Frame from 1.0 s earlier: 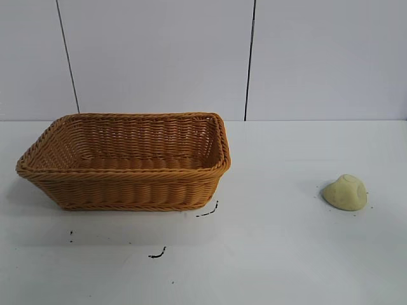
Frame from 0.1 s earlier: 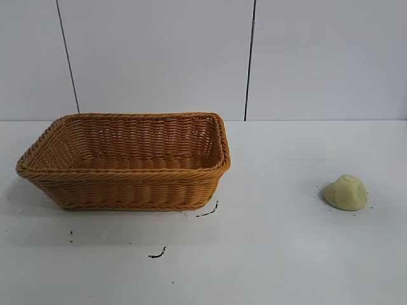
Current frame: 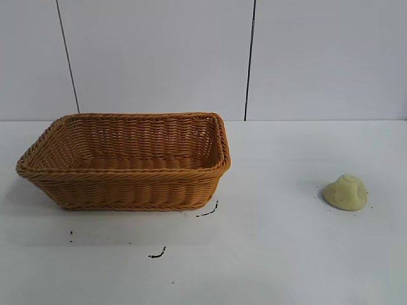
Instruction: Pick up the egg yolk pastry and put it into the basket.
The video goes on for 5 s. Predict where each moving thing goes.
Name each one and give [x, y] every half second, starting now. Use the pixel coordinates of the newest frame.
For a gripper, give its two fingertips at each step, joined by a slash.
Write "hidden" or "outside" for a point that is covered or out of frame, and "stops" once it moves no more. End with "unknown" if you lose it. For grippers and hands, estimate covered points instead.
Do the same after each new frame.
pale yellow egg yolk pastry: [345, 193] [345, 193] [345, 193] [345, 193] [345, 193] [348, 184] [345, 127] [328, 76] [259, 71] [196, 119] [142, 161]
robot's right gripper: outside outside [355, 124]/[394, 127] [330, 171]/[365, 173] [322, 190]/[354, 191] [332, 190]/[346, 191] [330, 133]/[342, 133] [322, 73]/[334, 74] [227, 62]/[239, 63] [127, 106]/[140, 104] [126, 160]/[141, 157]

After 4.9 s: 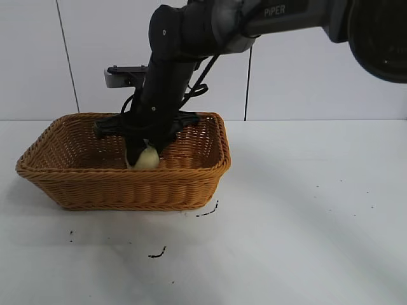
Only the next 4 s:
robot's right gripper: [127, 159]/[140, 157] [114, 133]/[143, 129] [143, 72]/[172, 70] [258, 61]/[283, 60] [316, 49]/[342, 49] [367, 30]/[401, 32] outside outside outside

